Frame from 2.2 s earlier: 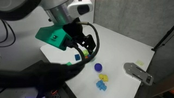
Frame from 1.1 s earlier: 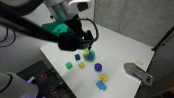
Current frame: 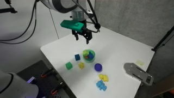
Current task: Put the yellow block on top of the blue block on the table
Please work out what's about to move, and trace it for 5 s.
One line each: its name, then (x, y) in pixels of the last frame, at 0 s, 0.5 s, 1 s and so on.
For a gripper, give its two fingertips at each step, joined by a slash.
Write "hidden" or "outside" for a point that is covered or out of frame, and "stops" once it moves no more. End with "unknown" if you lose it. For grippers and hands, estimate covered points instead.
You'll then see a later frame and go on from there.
yellow-green block: (86, 53) (86, 53) (86, 53) (86, 53) (86, 53) (86, 53) (85, 53) (85, 53) (85, 52) (84, 49) (80, 46)
gripper: (87, 44)/(78, 40) (87, 46)/(80, 41) (87, 45)/(81, 40) (87, 47)/(82, 42) (87, 52)/(83, 47) (86, 54)/(82, 48) (86, 54)/(83, 49) (86, 54)/(83, 49) (86, 52)/(84, 49) (86, 51)/(84, 47) (82, 46)/(79, 43)

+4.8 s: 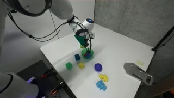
yellow-green block: (83, 46) (76, 46) (74, 49) (75, 53) (76, 55) stops
gripper: (84, 47)/(82, 44) (77, 46)/(74, 43) (75, 51)/(72, 47) (77, 55)/(73, 52) (78, 57)/(75, 54) (79, 57)/(75, 53) (80, 55)/(74, 51) (83, 51)/(77, 47) (85, 50)/(79, 46) (84, 49)/(78, 45) (79, 48)/(73, 43)

